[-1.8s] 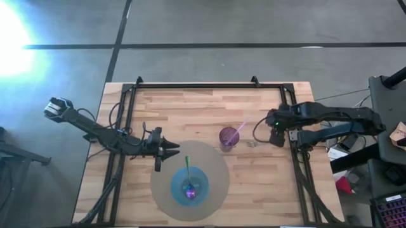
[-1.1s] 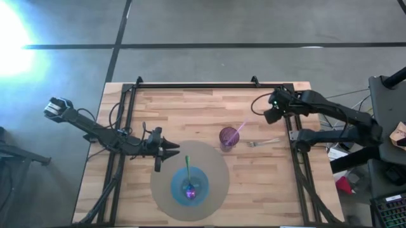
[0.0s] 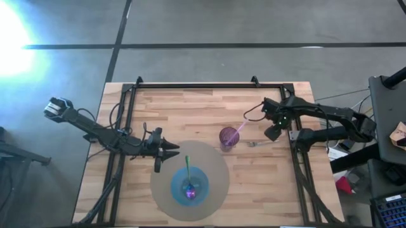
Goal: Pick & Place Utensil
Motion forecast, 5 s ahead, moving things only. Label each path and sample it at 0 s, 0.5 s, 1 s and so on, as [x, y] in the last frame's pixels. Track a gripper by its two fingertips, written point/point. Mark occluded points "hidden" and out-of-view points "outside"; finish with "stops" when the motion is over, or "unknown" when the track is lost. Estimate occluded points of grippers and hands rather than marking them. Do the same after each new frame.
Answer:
robot's left gripper: [179, 148]/[180, 153] [179, 148]/[180, 153] [179, 148]/[180, 153] [179, 148]/[180, 153] [184, 127]/[185, 131] [194, 117]/[196, 124] [202, 111]/[206, 118] [211, 112]/[216, 117] [218, 119]/[223, 124] [219, 123]/[224, 129] [219, 127]/[223, 133]
robot's right gripper: [275, 134]/[279, 129] [270, 141]/[272, 135] [267, 141]/[269, 135] [262, 134]/[265, 129] [263, 115]/[267, 110] [262, 97]/[267, 92] [260, 88]/[266, 83] stops

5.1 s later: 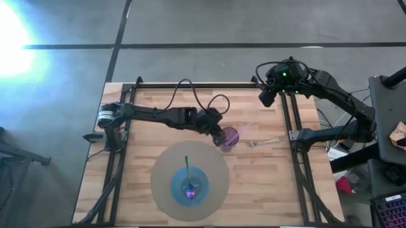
purple cup with straw: [228, 139] [228, 139] [228, 140] [228, 142] [228, 141] [218, 135] [195, 126] [173, 125] [161, 129] [156, 133] [155, 134]
robot's left gripper: [220, 127]/[225, 133] [221, 130]/[225, 134] [224, 130]/[225, 132] [224, 131]/[224, 131] [224, 130]/[224, 130] [216, 123]/[216, 123] [190, 112]/[190, 112] [165, 114]/[165, 114] [153, 119]/[153, 119] [149, 123]/[149, 123] [147, 125]/[147, 125]
robot's right gripper: [260, 88]/[265, 83] [260, 88]/[265, 83] [260, 88]/[265, 83] [260, 88]/[265, 83] [260, 89]/[265, 83] [261, 90]/[266, 84] [260, 96]/[264, 91] [259, 105]/[262, 99] [258, 111]/[260, 104] stops

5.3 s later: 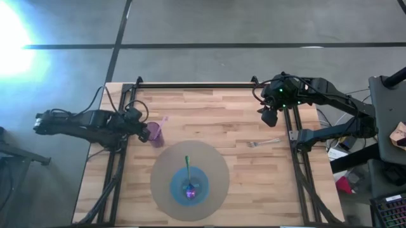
robot's left gripper: [147, 125]/[147, 125] [147, 125]/[147, 126] [146, 126]/[148, 128] [146, 124]/[149, 127] [146, 117]/[149, 120] [160, 117]/[161, 122] [171, 135]/[171, 141] [179, 155]/[178, 162] [178, 160]/[176, 166] stops
robot's right gripper: [258, 111]/[260, 105] [258, 111]/[260, 105] [258, 111]/[260, 105] [258, 111]/[260, 105] [259, 113]/[261, 106] [260, 128]/[262, 121] [262, 135]/[263, 128] [262, 140]/[262, 134] [259, 145]/[258, 138] [260, 147]/[259, 140] [260, 147]/[259, 142]

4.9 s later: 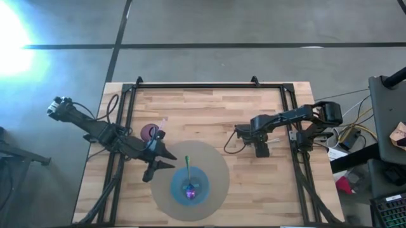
silver fork: [263, 142] [263, 144] [262, 144] hidden hidden hidden [223, 154] [210, 148] [205, 145] [202, 143] [202, 142]
robot's left gripper: [176, 160]/[175, 167] [176, 160]/[175, 167] [176, 160]/[175, 166] [176, 160]/[175, 166] [177, 160]/[176, 166] [185, 156]/[185, 161] [189, 156]/[191, 161] [192, 148]/[194, 152] [192, 149]/[194, 153] [193, 152]/[195, 156] [195, 151]/[197, 154]
robot's right gripper: [260, 147]/[259, 141] [260, 144]/[260, 144] [258, 144]/[258, 144] [251, 148]/[251, 147] [235, 150]/[235, 150] [225, 155]/[225, 155] [220, 157]/[220, 157] [209, 149]/[208, 148] [201, 146]/[201, 146] [201, 143]/[200, 143] [201, 141]/[201, 141]

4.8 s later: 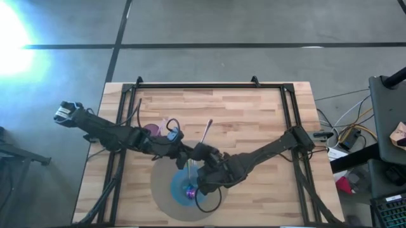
robot's left gripper: [195, 151]/[197, 155] [195, 153]/[196, 154] [194, 151]/[194, 152] [194, 152]/[194, 152] [193, 148]/[193, 148] [193, 143]/[193, 143] [192, 144]/[192, 144] [193, 146]/[193, 146] [193, 147]/[193, 147] [194, 148]/[194, 148] [197, 150]/[197, 150]
robot's right gripper: [200, 142]/[200, 142] [200, 141]/[200, 141] [200, 142]/[199, 142] [201, 142]/[198, 141] [204, 143]/[200, 140] [217, 139]/[216, 133] [232, 139]/[233, 132] [242, 137]/[244, 131] [234, 147]/[236, 140] [226, 151]/[228, 143] [224, 151]/[225, 142]

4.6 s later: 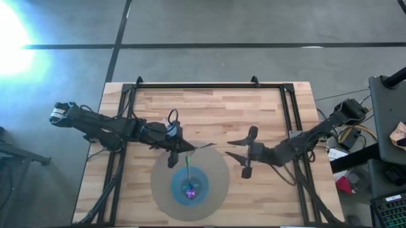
silver fork: [200, 148] [203, 149] [206, 150] [207, 151] [207, 152] [210, 151] [223, 144] [228, 145] [217, 157] [205, 170] [201, 175]
robot's left gripper: [194, 148]/[194, 148] [197, 150]/[197, 150] [200, 152]/[200, 152] [201, 152]/[201, 152] [201, 152]/[201, 152] [201, 150]/[201, 154] [199, 146]/[198, 151] [193, 146]/[192, 151] stops
robot's right gripper: [226, 151]/[228, 142] [223, 152]/[224, 143] [213, 154]/[214, 144] [210, 151]/[211, 145] [210, 149]/[210, 149] [211, 149]/[211, 149] [225, 141]/[225, 141] [230, 136]/[230, 136] [221, 144]/[221, 144] [206, 157]/[206, 157] [202, 162]/[202, 162]

